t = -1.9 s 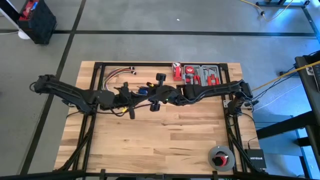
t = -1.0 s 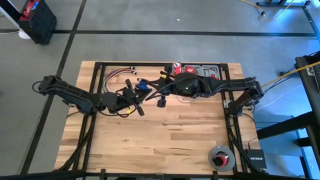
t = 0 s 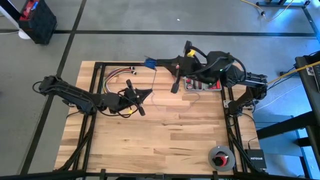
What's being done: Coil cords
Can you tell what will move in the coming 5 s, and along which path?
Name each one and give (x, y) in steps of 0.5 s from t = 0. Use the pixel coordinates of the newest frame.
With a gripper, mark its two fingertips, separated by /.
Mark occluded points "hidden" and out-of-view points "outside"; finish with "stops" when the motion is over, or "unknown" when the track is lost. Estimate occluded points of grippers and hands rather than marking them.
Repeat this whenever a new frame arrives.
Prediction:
black spool wound with blue wire: (150, 64) (151, 71) (151, 78) (150, 85) (147, 85) (150, 77) (157, 72) (159, 82) (152, 83) (145, 84) (144, 78)
thin blue wire: (167, 103) (160, 104) (152, 105) (148, 105) (156, 103) (161, 100) (160, 96) (154, 94) (156, 96) stops
robot's left gripper: (154, 93)/(154, 93) (141, 84)/(141, 84) (130, 85)/(130, 85) (143, 92)/(143, 92) (156, 94)/(156, 94) (158, 95)/(158, 95) (158, 95)/(158, 95) (138, 83)/(138, 83) (136, 84)/(136, 84) (147, 94)/(147, 94) (155, 94)/(155, 94)
robot's right gripper: (159, 60)/(159, 60) (161, 78)/(161, 78) (159, 86)/(159, 86) (152, 82)/(152, 82) (149, 83)/(149, 83) (155, 73)/(155, 73) (163, 63)/(163, 63) (164, 81)/(164, 81) (153, 85)/(153, 85) (142, 83)/(142, 83) (148, 76)/(148, 76)

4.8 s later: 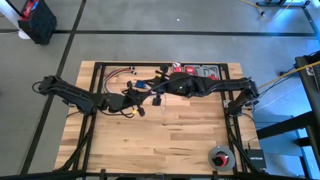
black spool wound with blue wire: (141, 84) (150, 69) (156, 77) (158, 89) (150, 89) (142, 89) (139, 87) (141, 85) (147, 85) (152, 85) (153, 84)
thin blue wire: (158, 100) (158, 93) (150, 90) (141, 89) (141, 94) (142, 100) (143, 103) (148, 104) (155, 105) (161, 105) (162, 103)
robot's left gripper: (152, 94)/(152, 94) (156, 96)/(156, 96) (152, 93)/(152, 93) (132, 83)/(132, 83) (130, 86)/(130, 86) (140, 92)/(140, 92) (147, 99)/(147, 99) (151, 99)/(151, 99) (150, 98)/(150, 98) (140, 86)/(140, 86) (154, 99)/(155, 102)
robot's right gripper: (144, 80)/(144, 80) (156, 65)/(156, 65) (161, 65)/(161, 65) (163, 86)/(163, 86) (154, 87)/(154, 87) (142, 87)/(142, 87) (140, 83)/(140, 83) (146, 73)/(146, 73) (155, 64)/(155, 64) (158, 80)/(158, 80) (157, 80)/(157, 80)

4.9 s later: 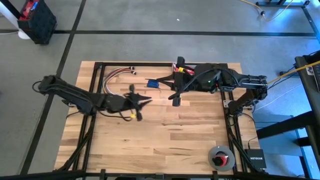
black spool wound with blue wire: (153, 84) (154, 85) (154, 84) (154, 84) (154, 84) (157, 89) (156, 93) (157, 92) (152, 88) stops
thin blue wire: (162, 103) (162, 103) (163, 103) (165, 104) (166, 103) (154, 94) (138, 93) (138, 94) (148, 101) (151, 106) (147, 103)
robot's left gripper: (151, 99)/(151, 100) (160, 94)/(162, 100) (160, 97)/(161, 101) (162, 94)/(163, 98) (164, 93)/(164, 93) (153, 89)/(153, 89) (136, 83)/(136, 83) (133, 85)/(133, 85) (145, 92)/(145, 92) (151, 96)/(151, 96) (142, 87)/(142, 87)
robot's right gripper: (157, 80)/(157, 80) (158, 81)/(158, 81) (158, 80)/(158, 80) (158, 80)/(158, 80) (158, 80)/(158, 80) (160, 84)/(160, 84) (157, 90)/(157, 90) (158, 88)/(158, 88) (154, 85)/(154, 85) stops

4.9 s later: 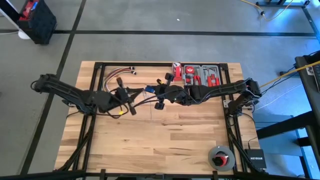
black spool wound with blue wire: (150, 89) (152, 87) (153, 90) (153, 91) (154, 91) (154, 91) (154, 91) (154, 93) (155, 97) (156, 101) (152, 99)
thin blue wire: (149, 103) (142, 100) (138, 93) (146, 104) (151, 110) (152, 110) (153, 110) (152, 109) (148, 106) (144, 103) (146, 102)
robot's left gripper: (144, 89)/(144, 89) (138, 91)/(138, 91) (131, 85)/(131, 85) (137, 103)/(138, 107) (153, 100)/(154, 104) (155, 108)/(155, 112) (153, 113)/(153, 117) (156, 112)/(156, 116) (156, 108)/(156, 108) (144, 102)/(144, 102) (144, 105)/(144, 105)
robot's right gripper: (152, 86)/(152, 86) (154, 85)/(154, 85) (155, 87)/(155, 87) (156, 88)/(156, 88) (156, 88)/(156, 88) (156, 88)/(156, 88) (157, 89)/(157, 88) (157, 89)/(157, 89) (156, 91)/(156, 91) (158, 99)/(158, 99) (154, 94)/(154, 94)

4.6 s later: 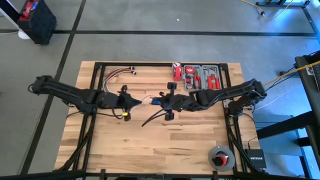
black spool wound with blue wire: (156, 102) (151, 99) (147, 96) (143, 93) (144, 90) (151, 96) (154, 98) (149, 94) (144, 92) (141, 90) (140, 88)
thin blue wire: (143, 102) (146, 103) (149, 103) (151, 104) (151, 106) (145, 100) (141, 100) (144, 104) (149, 104) (151, 102) (150, 99)
robot's left gripper: (142, 102)/(142, 102) (146, 106)/(147, 106) (154, 106)/(154, 106) (154, 102)/(154, 102) (153, 102)/(153, 103) (147, 92)/(147, 92) (138, 95)/(138, 95) (147, 99)/(147, 99) (152, 102)/(152, 102) (153, 99)/(153, 99) (154, 95)/(154, 95)
robot's right gripper: (158, 99)/(158, 99) (152, 94)/(152, 94) (148, 93)/(148, 93) (146, 91)/(146, 91) (149, 86)/(149, 86) (155, 97)/(155, 97) (159, 95)/(159, 95) (150, 92)/(150, 92) (146, 89)/(146, 89) (144, 86)/(144, 86) (144, 87)/(144, 87)

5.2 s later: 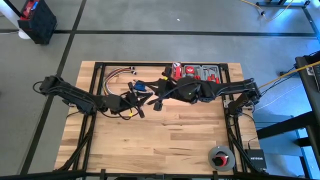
black spool wound with blue wire: (140, 87) (147, 92) (154, 98) (153, 100) (148, 99) (149, 104) (151, 108) (152, 110) stops
thin blue wire: (149, 98) (149, 99) (149, 100) (150, 101) (151, 103) (150, 108) (148, 114) (146, 113) (145, 112) hidden hidden
robot's left gripper: (154, 95)/(154, 95) (150, 92)/(151, 92) (146, 99)/(146, 99) (148, 102)/(148, 103) (152, 103)/(152, 103) (152, 106)/(152, 107) (152, 113)/(152, 113) (150, 115)/(150, 117) (145, 114)/(145, 117) (153, 112)/(153, 115) (152, 113)/(152, 115)
robot's right gripper: (144, 84)/(144, 84) (152, 100)/(152, 100) (160, 101)/(160, 101) (155, 96)/(155, 96) (152, 96)/(152, 96) (155, 102)/(155, 102) (156, 109)/(156, 109) (159, 114)/(159, 110) (172, 114)/(172, 109) (168, 114)/(168, 109) (165, 115)/(165, 110)

